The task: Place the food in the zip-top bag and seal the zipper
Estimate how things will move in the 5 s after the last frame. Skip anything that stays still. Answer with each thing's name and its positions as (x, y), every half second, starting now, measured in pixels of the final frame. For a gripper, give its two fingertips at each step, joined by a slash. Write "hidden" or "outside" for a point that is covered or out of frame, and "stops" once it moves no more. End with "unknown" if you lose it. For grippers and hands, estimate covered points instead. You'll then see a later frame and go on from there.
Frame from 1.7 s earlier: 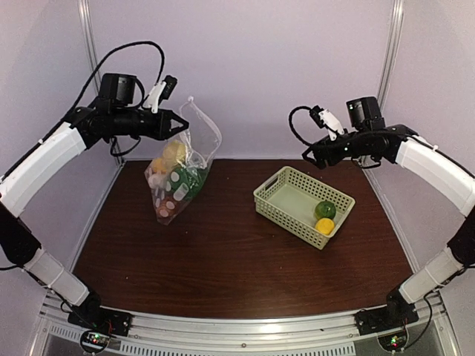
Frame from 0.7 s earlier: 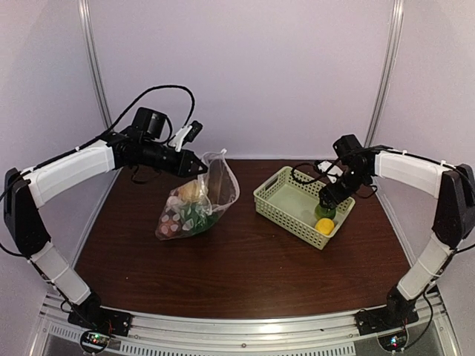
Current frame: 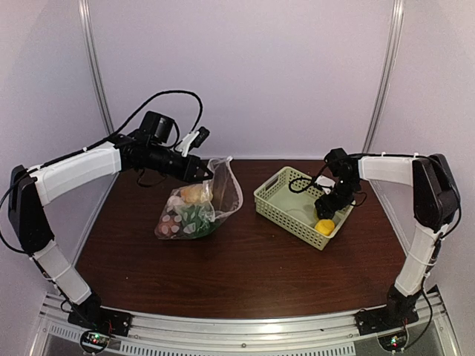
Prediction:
clear zip-top bag with produce: (201, 202) (201, 202) (201, 202) (201, 202) (206, 203) (203, 197) (190, 180) (200, 199) (203, 205) stops
green-yellow mango: (324, 211) (324, 196) (302, 177) (245, 181) (228, 189) (216, 189) (197, 168) (212, 205) (218, 211) stops
robot's left gripper: (212, 177)/(212, 177) (213, 178)/(213, 178) (214, 178)/(214, 178) (215, 179)/(215, 179) (215, 173)/(216, 173) (216, 172)/(216, 172) (202, 141)/(202, 141) (203, 168)/(203, 168) (212, 176)/(212, 176) stops
robot's right gripper: (320, 217)/(336, 207) (321, 214)/(333, 207) (304, 177)/(314, 168) (240, 185)/(247, 173) (229, 195)/(237, 186) (223, 199)/(234, 185) (295, 143)/(308, 131) (311, 196)/(325, 182) (313, 217)/(324, 205) (295, 222)/(302, 212) (288, 224)/(296, 214)

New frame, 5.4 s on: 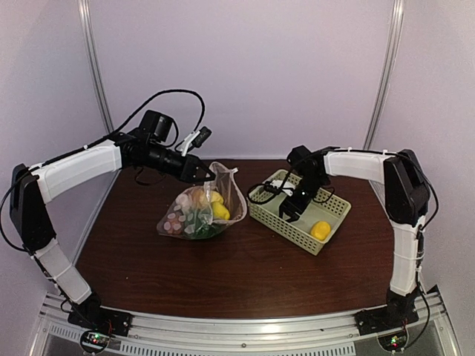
clear zip-top bag with produce: (204, 205) (204, 205) (204, 205) (204, 205) (207, 204) (222, 197) (235, 198) (244, 200) (247, 198) (246, 192) (241, 190)
green-yellow mango: (218, 212) (218, 212) (218, 212) (218, 212) (221, 211) (234, 202) (249, 202) (261, 202) (265, 197) (263, 190) (258, 189)
green cucumber: hidden hidden (292, 214) (291, 211) (292, 205) (297, 171) (286, 145) (267, 140) (254, 160) (255, 165) (249, 169)
robot's left gripper: (214, 178)/(214, 178) (214, 178)/(214, 178) (214, 178)/(214, 178) (214, 178)/(214, 178) (214, 178)/(214, 178) (216, 166)/(216, 166) (232, 160)/(232, 160) (238, 155)/(239, 155) (244, 152)/(244, 152) (242, 142)/(242, 142) (236, 144)/(236, 144)
robot's right gripper: (281, 224)/(288, 214) (281, 223)/(290, 212) (290, 204)/(298, 197) (281, 196)/(290, 192) (283, 206)/(291, 202) (287, 178)/(292, 177) (281, 106)/(284, 105) (254, 100)/(256, 98) (242, 126)/(245, 124) (258, 131)/(262, 131) (257, 143)/(269, 140)

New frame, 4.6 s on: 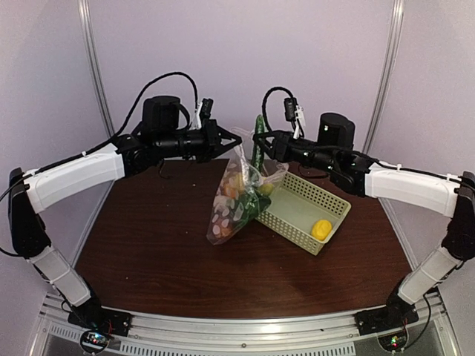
clear zip-top bag with produce: (245, 189) (240, 191) (240, 199) (243, 203) (244, 202) (245, 200) (244, 198) (241, 201) (233, 204) stops
green-yellow mango: (261, 188) (256, 189) (257, 202) (259, 207) (259, 205) (261, 201) (259, 198) (256, 203) (246, 209) (246, 211) (246, 214)
green cucumber: (256, 165) (246, 171) (247, 187) (246, 186) (248, 186) (244, 201) (240, 198) (235, 202) (228, 202) stops
robot's left gripper: (240, 140)/(240, 140) (234, 147)/(234, 147) (238, 157)/(238, 157) (240, 163)/(240, 163) (241, 158)/(242, 158) (243, 154)/(243, 154) (242, 153)/(242, 153) (233, 155)/(233, 155) (230, 168)/(230, 168) (232, 173)/(233, 173) (233, 174)/(233, 174)
robot's right gripper: (254, 137)/(260, 138) (265, 136)/(279, 131) (247, 146)/(258, 140) (252, 148)/(255, 147) (260, 143)/(261, 141) (245, 174)/(248, 172) (241, 165)/(251, 155) (280, 135)/(294, 123) (313, 210)/(323, 198) (315, 232)/(326, 219) (315, 236)/(327, 221)

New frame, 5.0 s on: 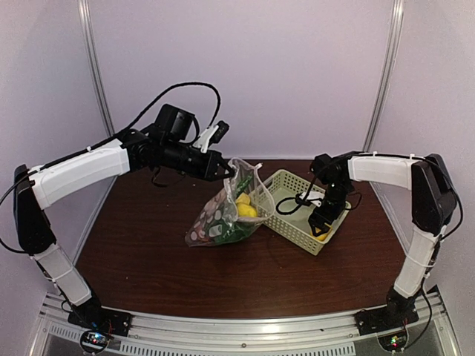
clear zip-top bag with produce: (233, 207) (232, 207) (232, 207) (232, 209) (230, 208) (240, 213) (238, 210) (222, 212) (218, 230) (219, 227) (222, 224)
green-yellow mango: (246, 214) (246, 214) (246, 214) (246, 216) (244, 214) (259, 216) (253, 218) (233, 229) (228, 248) (229, 245) (231, 239)
green cucumber: (226, 205) (226, 205) (226, 205) (226, 207) (224, 206) (235, 213) (233, 210) (226, 208) (223, 224) (223, 223) (222, 219)
yellow lemon: (321, 231) (321, 230) (312, 182) (267, 189) (252, 192) (245, 198) (239, 202) (218, 209) (213, 228) stops
robot's left gripper: (233, 174)/(233, 174) (233, 175)/(233, 175) (234, 175)/(234, 175) (237, 178)/(237, 178) (239, 177)/(239, 177) (241, 169)/(241, 169) (239, 172)/(240, 172) (214, 183)/(214, 184) (218, 200)/(218, 200) (222, 200)/(222, 200) (198, 194)/(204, 219)
robot's right gripper: (315, 235)/(327, 220) (316, 234)/(326, 221) (311, 187)/(322, 175) (271, 185)/(276, 172) (254, 196)/(259, 184) (243, 205)/(252, 184) (262, 169)/(275, 145) (290, 178)/(294, 158) (264, 217)/(261, 195) (253, 221)/(251, 210) (249, 185)/(249, 184)

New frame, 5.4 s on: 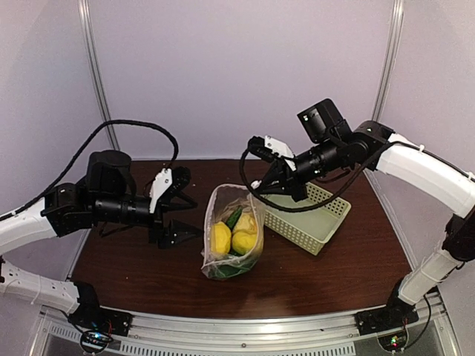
clear zip-top bag with produce: (234, 231) (237, 230) (248, 226) (254, 222) (253, 218) (243, 209) (248, 207) (255, 210) stops
green-yellow mango: (244, 242) (250, 236) (259, 231) (263, 226) (262, 223) (256, 217) (261, 221) (267, 224) stops
green cucumber: (230, 223) (233, 221) (240, 217) (246, 214) (246, 213) (243, 216) (250, 214) (258, 216) stops
yellow lemon: (220, 239) (225, 235) (233, 233) (239, 228) (239, 221) (234, 206) (242, 206) (249, 211) stops
robot's left gripper: (197, 206)/(203, 233) (212, 233)/(217, 266) (218, 231)/(230, 254) (238, 241)/(248, 267) (240, 228)/(243, 232) (192, 185)/(192, 185) (189, 174)/(206, 194) (275, 137)/(290, 159) (287, 147)/(295, 160) (291, 160)/(296, 170) (292, 163)/(296, 171)
robot's right gripper: (257, 191)/(257, 191) (266, 183)/(266, 182) (272, 178)/(272, 178) (276, 176)/(276, 175) (279, 174)/(279, 174) (293, 166)/(293, 165) (293, 177)/(293, 177) stops

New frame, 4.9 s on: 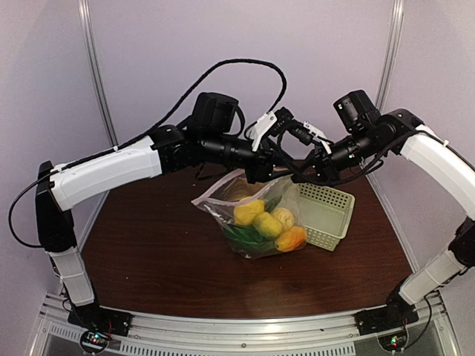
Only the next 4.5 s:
clear zip-top bag with produce: (255, 210) (255, 211) (259, 214) (261, 214) (265, 213) (267, 212) (267, 212) (245, 193) (223, 199) (215, 236)
green-yellow mango: (267, 224) (268, 225) (273, 226) (275, 224) (278, 222) (280, 219) (280, 219) (256, 196) (235, 206) (232, 252)
green cucumber: (258, 216) (258, 217) (262, 218) (263, 217) (266, 215) (269, 214) (268, 214) (244, 194) (220, 200) (212, 236)
yellow lemon: (249, 211) (249, 212) (252, 214) (255, 211) (256, 209) (259, 208) (258, 208) (234, 187) (212, 203) (206, 260)
robot's left gripper: (292, 163)/(296, 171) (293, 168)/(294, 170) (288, 168)/(289, 170) (268, 174)/(269, 176) (243, 181)/(244, 183) (224, 186)/(225, 188) (214, 189)/(215, 191) (196, 171)/(198, 173) (190, 172)/(197, 180) (165, 159)/(190, 175)
robot's right gripper: (293, 180)/(293, 180) (295, 180)/(295, 180) (298, 178)/(298, 178) (301, 175)/(301, 175) (306, 171)/(306, 171) (310, 169)/(310, 169) (311, 168)/(311, 168) (278, 149)/(278, 149) (264, 172)/(266, 167) (313, 161)/(318, 152)

